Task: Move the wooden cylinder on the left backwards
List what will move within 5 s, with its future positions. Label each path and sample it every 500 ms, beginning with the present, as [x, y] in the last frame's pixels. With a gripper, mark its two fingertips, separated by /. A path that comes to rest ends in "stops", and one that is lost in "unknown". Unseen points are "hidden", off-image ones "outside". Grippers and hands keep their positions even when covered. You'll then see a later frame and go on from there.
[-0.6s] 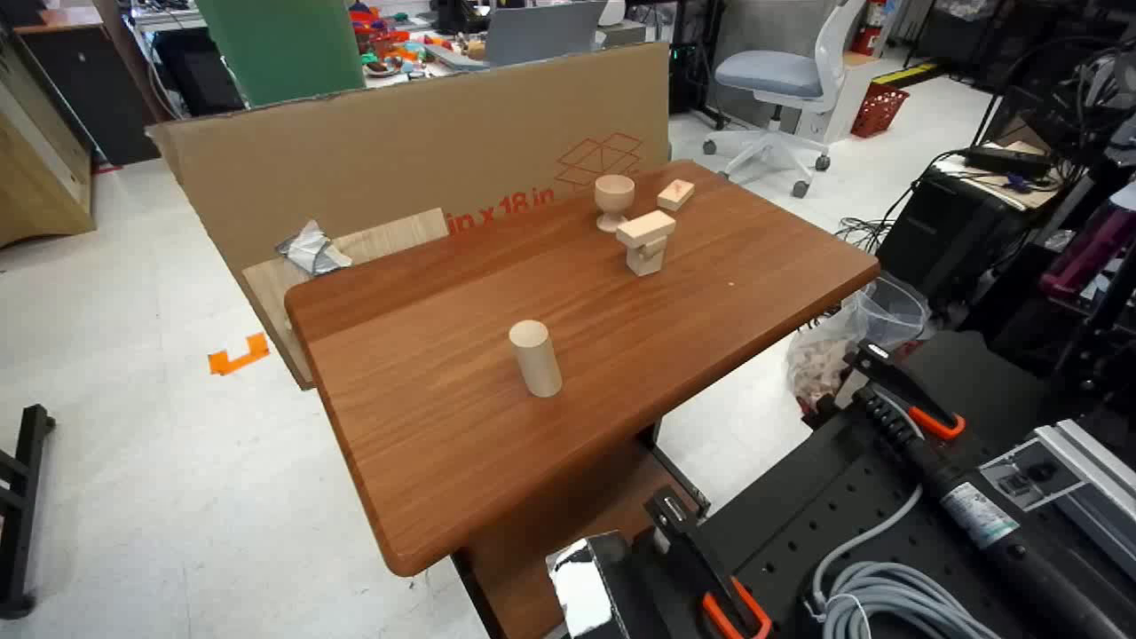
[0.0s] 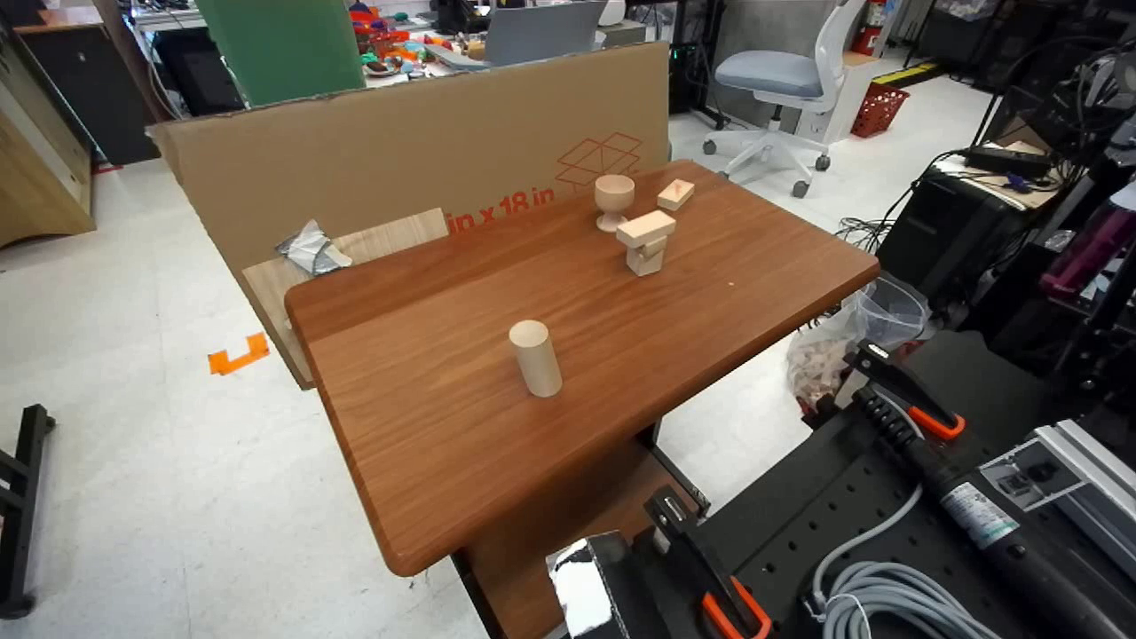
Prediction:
wooden cylinder: [536, 359] [536, 359] [536, 359] [536, 359] [536, 359] [536, 359] [536, 359] [536, 359] [536, 357] [514, 330] [470, 254]
gripper: outside outside [753, 78]/[556, 36] [645, 124]/[493, 131] [614, 178]/[484, 202] [592, 245]/[476, 275] [589, 296]/[485, 325] [581, 317]/[489, 347] [560, 343]/[521, 356] [541, 330]/[504, 339] [479, 238]/[439, 241]

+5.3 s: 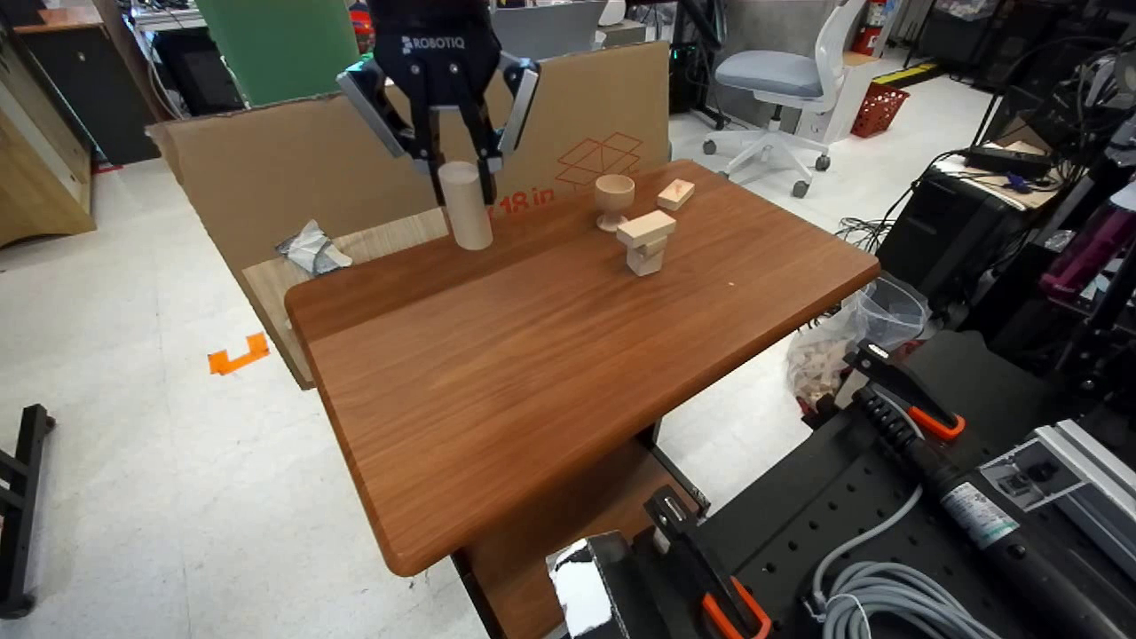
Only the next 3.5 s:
wooden cylinder: [465, 206] [510, 194] [520, 207] [525, 225] [524, 243] stops
gripper: [489, 199]/[451, 200] [533, 189]/[499, 189] [543, 204]/[511, 203] [544, 220]/[514, 219] [544, 243]/[515, 242] [541, 245]/[513, 245] [554, 241]/[503, 241] [532, 189]/[448, 188]

